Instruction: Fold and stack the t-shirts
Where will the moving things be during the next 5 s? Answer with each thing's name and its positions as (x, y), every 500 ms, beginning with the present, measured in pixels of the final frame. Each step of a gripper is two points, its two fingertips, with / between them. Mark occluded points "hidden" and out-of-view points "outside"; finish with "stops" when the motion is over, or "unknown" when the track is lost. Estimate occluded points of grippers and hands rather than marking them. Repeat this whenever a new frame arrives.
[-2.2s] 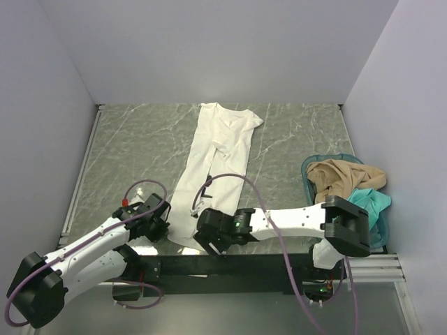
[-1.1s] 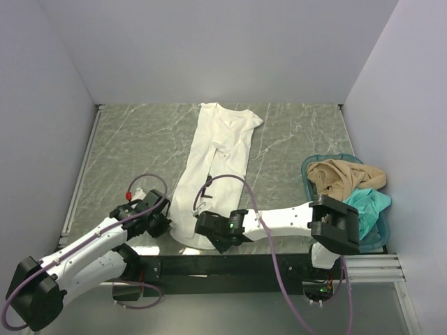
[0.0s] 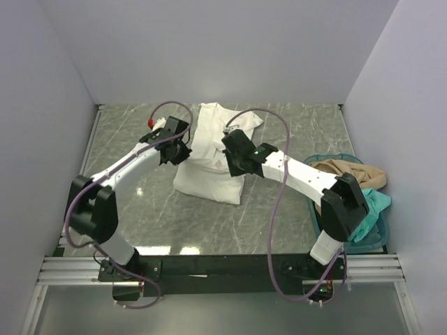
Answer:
white t-shirt: (217, 155) (217, 152) (217, 151) (217, 151) (217, 151) (217, 151) (217, 156) (211, 185) (209, 186) (210, 181) (213, 177)
robot's left gripper: (186, 158)/(186, 158) (192, 152)/(192, 152) (182, 152)/(200, 141) (171, 168)/(190, 155) (174, 192)/(186, 184) (180, 188)/(181, 187) (179, 189)/(179, 189) (159, 205)/(159, 205) (155, 186)/(155, 186) (171, 156)/(171, 156) (190, 138)/(190, 138)
robot's right gripper: (234, 170)/(234, 170) (238, 164)/(238, 164) (230, 156)/(248, 153) (234, 178)/(253, 175) (231, 196)/(248, 194) (232, 197)/(243, 196) (232, 201)/(232, 201) (219, 236)/(219, 236) (217, 229)/(217, 229) (231, 201)/(231, 201) (243, 184)/(243, 184)

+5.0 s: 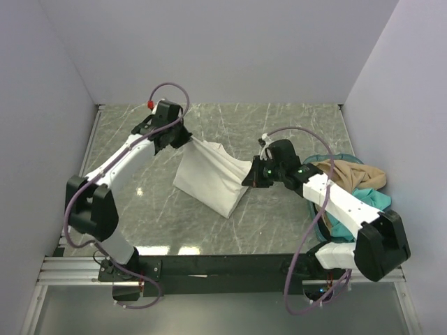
white t-shirt: (213, 177) (217, 173) (217, 174) (217, 174) (217, 172) (219, 161) (274, 142) (307, 132) (320, 128) stops
robot's left gripper: (190, 138)/(190, 138) (199, 136)/(203, 134) (183, 144)/(202, 134) (167, 177)/(187, 165) (160, 193)/(178, 177) (155, 195)/(173, 179) (155, 193)/(173, 178) (156, 182)/(175, 168) (158, 178)/(177, 164) (152, 174)/(171, 159) (143, 175)/(163, 159)
robot's right gripper: (243, 184)/(243, 184) (250, 170)/(251, 171) (253, 162)/(271, 167) (236, 191)/(255, 193) (235, 185)/(249, 188) (243, 162)/(246, 163) (295, 135)/(297, 135) (328, 130)/(330, 130) (338, 117)/(343, 116) (330, 114)/(350, 113) (292, 130)/(315, 135)

